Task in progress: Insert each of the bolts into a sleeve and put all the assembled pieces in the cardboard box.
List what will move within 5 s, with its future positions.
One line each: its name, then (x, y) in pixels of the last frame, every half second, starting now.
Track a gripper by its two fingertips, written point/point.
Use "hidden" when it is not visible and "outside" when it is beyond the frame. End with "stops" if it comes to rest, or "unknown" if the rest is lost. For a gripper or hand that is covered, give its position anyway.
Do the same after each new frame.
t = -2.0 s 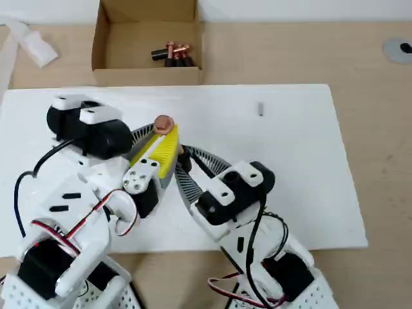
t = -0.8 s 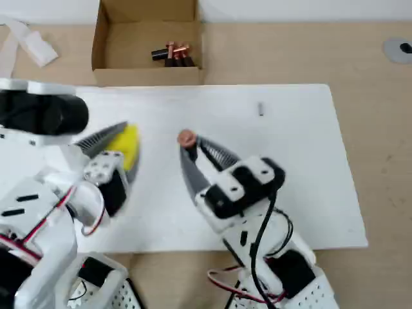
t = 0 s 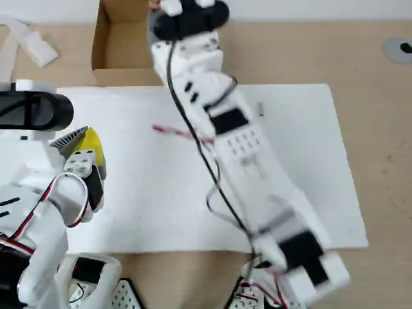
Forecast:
copper bolt: (155, 5) hidden hidden hidden hidden (133, 55) (142, 54) (150, 53) (150, 53) (150, 53) hidden
black sleeve: hidden hidden hidden hidden hidden (135, 63) (143, 62) (151, 62) (151, 62) (151, 62) hidden
left gripper: (87, 127)/(91, 128) (93, 134)/(98, 135) (96, 143)/(100, 144) (97, 152)/(102, 153) (99, 156)/(104, 157) (102, 159)/(107, 160) (87, 159)/(99, 159) (73, 158)/(90, 157) (109, 133)/(126, 133) (147, 107)/(164, 108) (189, 81)/(207, 85)
right gripper: (151, 16)/(163, 8) (150, 24)/(162, 18) (149, 31)/(167, 23) (149, 38)/(174, 26) (153, 40)/(180, 28) (158, 40)/(185, 28) (194, 82)/(222, 68) (230, 125)/(259, 108) (257, 145)/(283, 135) (273, 158)/(297, 151) (270, 158)/(295, 151)

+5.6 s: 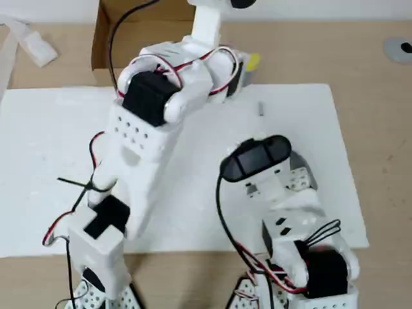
left gripper: (239, 50)/(258, 56) (216, 106)/(235, 113) (186, 149)/(206, 154) (160, 153)/(180, 155) (139, 165)/(152, 167) (118, 178)/(125, 179) (93, 184)/(99, 183) (81, 187)/(87, 186) (73, 190)/(79, 188) stops
right gripper: (267, 159)/(292, 151) (267, 159)/(292, 151) (266, 160)/(291, 152) (262, 164)/(285, 158) (257, 174)/(274, 169) (251, 183)/(263, 180) (248, 190)/(256, 187) stops

